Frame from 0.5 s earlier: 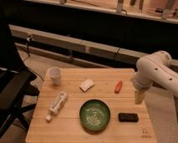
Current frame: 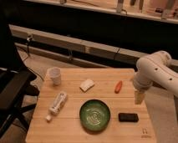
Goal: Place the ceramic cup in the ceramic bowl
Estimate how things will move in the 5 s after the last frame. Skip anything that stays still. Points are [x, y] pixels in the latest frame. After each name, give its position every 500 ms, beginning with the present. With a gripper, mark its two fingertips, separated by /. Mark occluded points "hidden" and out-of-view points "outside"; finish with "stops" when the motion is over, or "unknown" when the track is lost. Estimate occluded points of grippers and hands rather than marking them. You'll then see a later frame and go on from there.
white robot gripper with tan fingers: [138, 104]/[132, 81] [136, 103]/[130, 81] [135, 103]/[128, 80] [133, 102]/[126, 80] [131, 101]/[124, 79] [130, 101]/[122, 79] [128, 100]/[120, 78] [127, 100]/[118, 78] [125, 99]/[116, 78] [123, 98]/[115, 77] [119, 97]/[110, 76]

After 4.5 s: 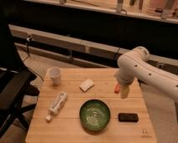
white robot gripper with tan fingers: [123, 98]/[115, 77] [119, 97]/[110, 76] [115, 95]/[105, 75] [110, 93]/[100, 74] [106, 91]/[95, 73] [102, 90]/[90, 71] [97, 88]/[85, 70] [93, 86]/[80, 69] [88, 85]/[75, 68] [84, 83]/[70, 67] [80, 81]/[65, 66]

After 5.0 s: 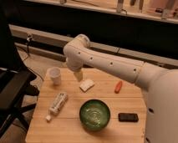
white robot gripper with tan fingers: [80, 81]/[65, 66] [78, 81]/[63, 66] [77, 81]/[61, 67] [76, 81]/[60, 67] [75, 81]/[58, 68] [74, 81]/[57, 68] [73, 81]/[55, 68] [72, 80]/[54, 69] [71, 80]/[52, 69] [70, 80]/[51, 70] [68, 80]/[49, 70]

